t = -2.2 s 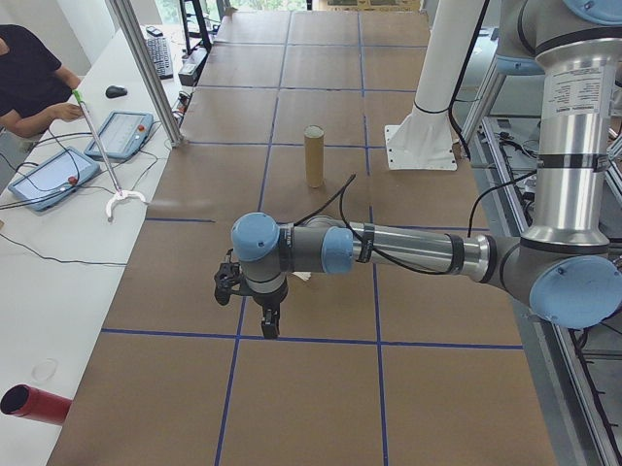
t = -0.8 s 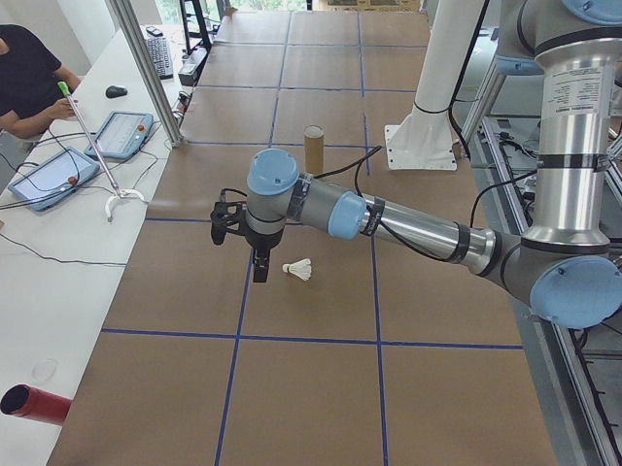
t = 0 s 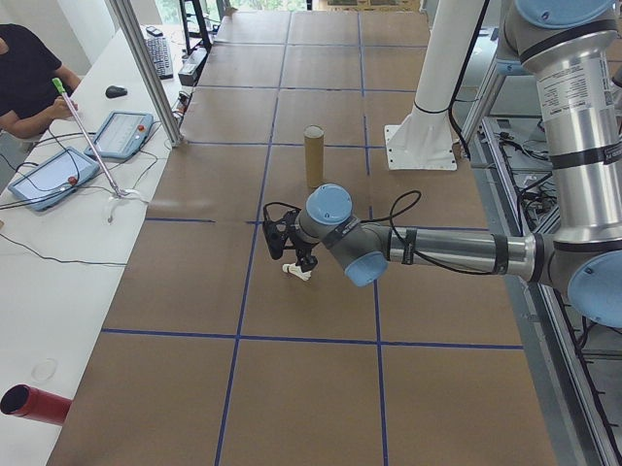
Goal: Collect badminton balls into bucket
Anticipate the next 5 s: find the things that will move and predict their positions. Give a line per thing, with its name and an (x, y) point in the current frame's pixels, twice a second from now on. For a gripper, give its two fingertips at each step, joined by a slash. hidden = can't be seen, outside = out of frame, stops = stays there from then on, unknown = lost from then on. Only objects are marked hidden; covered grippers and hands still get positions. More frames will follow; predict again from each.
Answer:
white shuttlecock: (298, 269) (298, 269) (298, 269) (298, 269) (298, 269) (298, 269) (300, 265) (296, 232) (289, 177) (283, 123) (289, 113)
black robot gripper: (308, 270)/(305, 260) (308, 272)/(303, 261) (307, 274)/(301, 262) (307, 277)/(299, 264) (306, 280)/(298, 266) (303, 277)/(298, 269) (304, 272)/(299, 265) (300, 236)/(296, 230) (293, 176)/(290, 172) (287, 118)/(284, 115) (294, 110)/(292, 107)

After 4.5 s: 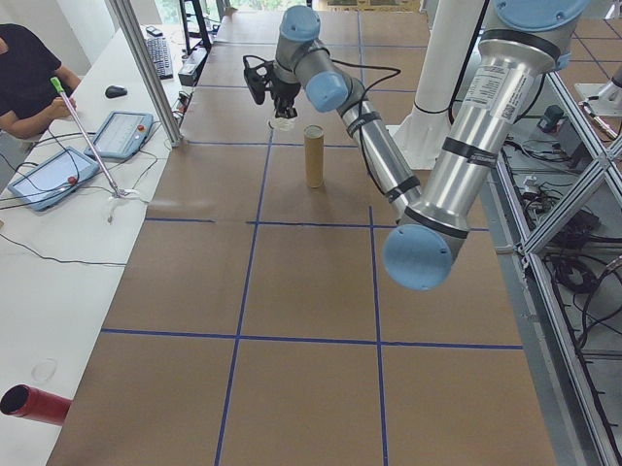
white shuttlecock: (283, 123) (289, 113) (295, 103) (299, 96) (292, 100) (302, 106) (311, 111) (313, 114) (314, 116) (315, 121) (314, 126)
black robot gripper: (287, 118)/(284, 116) (293, 110)/(292, 107) (300, 102)/(300, 98) (304, 96)/(305, 92) (297, 100)/(298, 96) (307, 105)/(307, 102) (316, 111)/(315, 107) (318, 114)/(317, 110) (319, 116)/(318, 112) (310, 117)/(314, 113) (294, 117)/(305, 112)

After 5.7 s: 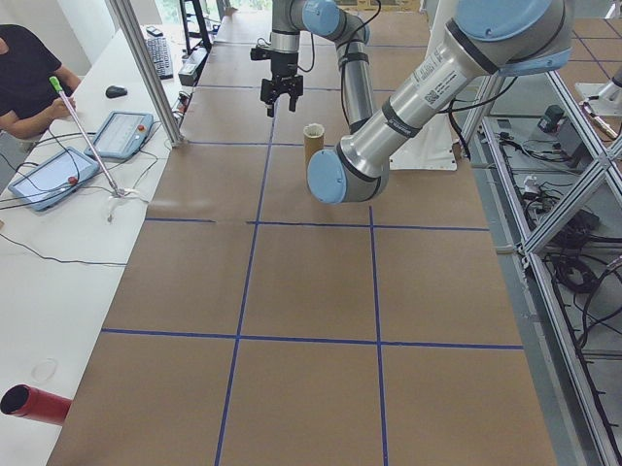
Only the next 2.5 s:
black robot gripper: (270, 116)/(293, 111) (266, 185)/(283, 179) (262, 253)/(273, 247) (259, 312)/(266, 306) (262, 332)/(267, 325) (264, 353)/(269, 345)

